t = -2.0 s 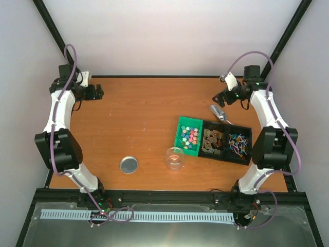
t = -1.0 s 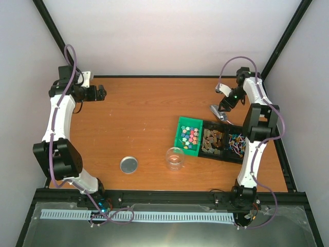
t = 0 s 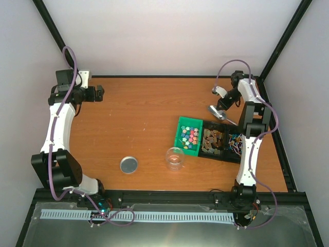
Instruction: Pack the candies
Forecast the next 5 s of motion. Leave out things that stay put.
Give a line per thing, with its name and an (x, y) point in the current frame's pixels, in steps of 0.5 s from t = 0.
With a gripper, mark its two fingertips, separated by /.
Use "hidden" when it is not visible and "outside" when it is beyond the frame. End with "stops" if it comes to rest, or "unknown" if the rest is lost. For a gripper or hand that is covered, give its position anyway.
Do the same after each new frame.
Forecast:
metal scoop: (219, 113) (224, 99) (243, 57) (234, 73) (222, 90) (220, 96) (217, 101) (217, 101) (217, 101) (217, 101) (212, 99)
robot's left gripper: (85, 90)/(104, 91) (79, 84)/(99, 85) (82, 67)/(103, 70) (121, 61)/(139, 71) (183, 79)/(193, 98) (203, 99)/(207, 115) (205, 100)/(208, 110) (206, 99)/(209, 107) (207, 101)/(208, 106) stops
robot's right gripper: (217, 110)/(217, 110) (226, 94)/(226, 94) (251, 54)/(251, 54) (248, 66)/(248, 66) (229, 94)/(229, 94) (226, 100)/(227, 100) (223, 105)/(223, 105) (223, 105)/(223, 105) (222, 105)/(222, 105) (222, 105)/(222, 105) (219, 95)/(225, 111)

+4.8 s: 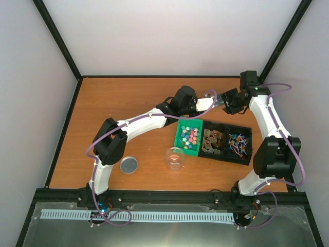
metal scoop: (216, 100) (204, 95) (197, 91) (188, 93) (178, 96) (175, 101) (173, 104) (170, 105) (174, 110) stops
green and black candy bin tray: (213, 140) (213, 140) (213, 140) (213, 140) (213, 140) (213, 140) (212, 134) (205, 124) (200, 124) stops
robot's left gripper: (207, 103)/(207, 105) (197, 99)/(198, 101) (187, 91)/(188, 93) (172, 90)/(173, 92) (168, 97)/(169, 99) (164, 101)/(165, 103) (162, 105)/(163, 107) (160, 106)/(161, 107) (165, 107)/(166, 109) stops
robot's right gripper: (220, 100)/(223, 109) (224, 86)/(234, 102) (224, 72)/(242, 70) (217, 103)/(228, 87) (215, 119)/(220, 107) (211, 128)/(214, 119) (211, 121)/(213, 118) (211, 113)/(212, 112) (209, 115)/(210, 115) (204, 119)/(210, 118) (208, 119)/(208, 119)

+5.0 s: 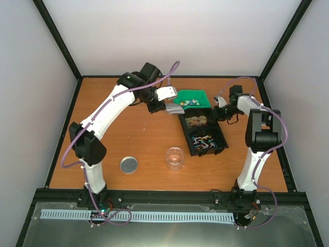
metal scoop: (173, 109) (172, 107) (170, 108) (174, 117) (178, 125) (173, 128) (168, 130) (171, 129) (178, 129) (180, 128) (182, 128)
green and black candy bin tray: (199, 122) (200, 123) (199, 126) (198, 127) (196, 128) (189, 131) (184, 133) (183, 133) (183, 133) (185, 132) (187, 131)
clear plastic jar: (175, 158) (175, 158) (175, 158) (175, 158) (175, 158) (169, 160) (164, 161) stops
robot's left gripper: (164, 106)/(164, 108) (164, 106)/(165, 108) (161, 106)/(162, 108) (170, 112)/(170, 114) (174, 119)/(174, 121) (169, 121)/(169, 123) (165, 123)/(165, 125) (166, 125)/(166, 127) (165, 134)/(165, 135) (166, 134)/(167, 135) (170, 131)/(171, 133)
robot's right gripper: (208, 119)/(209, 119) (207, 122)/(207, 123) (209, 121)/(210, 121) (207, 122)/(207, 122) (206, 122)/(207, 122) (199, 123)/(200, 123) (192, 125)/(193, 125) (192, 126)/(193, 126) (192, 126)/(193, 126) (194, 125)/(195, 125) (197, 124)/(198, 124)

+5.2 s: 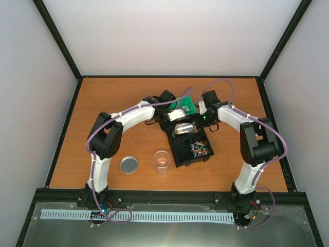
metal scoop: (182, 129) (181, 130) (181, 131) (181, 131) (181, 131) (181, 130) (177, 126) (170, 122) (169, 125) (174, 128) (182, 126)
robot's left gripper: (171, 126)/(174, 130) (164, 115)/(169, 124) (164, 125)/(167, 134) (166, 126)/(169, 133) (167, 131)/(169, 137) (169, 131)/(169, 133) (166, 126)/(167, 127) (160, 121)/(161, 122) (163, 122)/(163, 123) (167, 124)/(168, 125) (175, 125)/(176, 126)

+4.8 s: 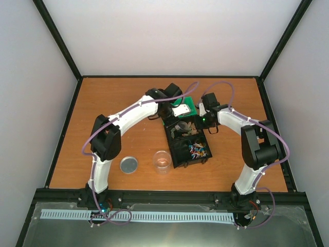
metal scoop: (181, 126) (183, 126) (186, 128) (186, 130) (186, 128) (185, 126) (173, 115) (155, 126) (149, 144) (144, 154) (143, 156)
green and black candy bin tray: (187, 132) (189, 131) (190, 131) (191, 132) (192, 132) (194, 132) stops
robot's left gripper: (173, 124)/(174, 126) (175, 127)/(176, 128) (175, 127)/(176, 128) (175, 131)/(175, 133) (175, 129)/(176, 130) (171, 128)/(172, 129) (160, 118)/(160, 120) (138, 128)/(139, 130) (131, 147)/(131, 149) (126, 154)/(126, 156) (127, 154)/(127, 156)
robot's right gripper: (196, 125)/(196, 125) (198, 124)/(199, 124) (200, 124)/(201, 124) (200, 125)/(201, 125) (201, 125)/(202, 125) (203, 124)/(204, 124) (206, 125)/(207, 125) stops

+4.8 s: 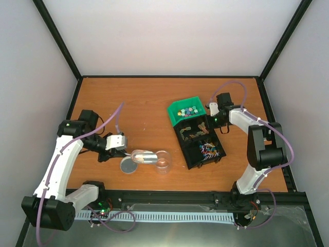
metal scoop: (142, 156) (145, 156) (146, 152) (144, 150) (146, 147) (152, 138) (165, 125) (174, 128) (180, 129) (188, 130) (192, 131)
robot's left gripper: (126, 154)/(125, 156) (129, 152)/(129, 154) (131, 149)/(131, 150) (131, 145)/(131, 147) (133, 145)/(132, 147) (138, 133)/(138, 134) (155, 121)/(156, 123) (167, 125)/(167, 127) (174, 125)/(175, 127) (181, 127)/(182, 129) (185, 131)/(186, 132)

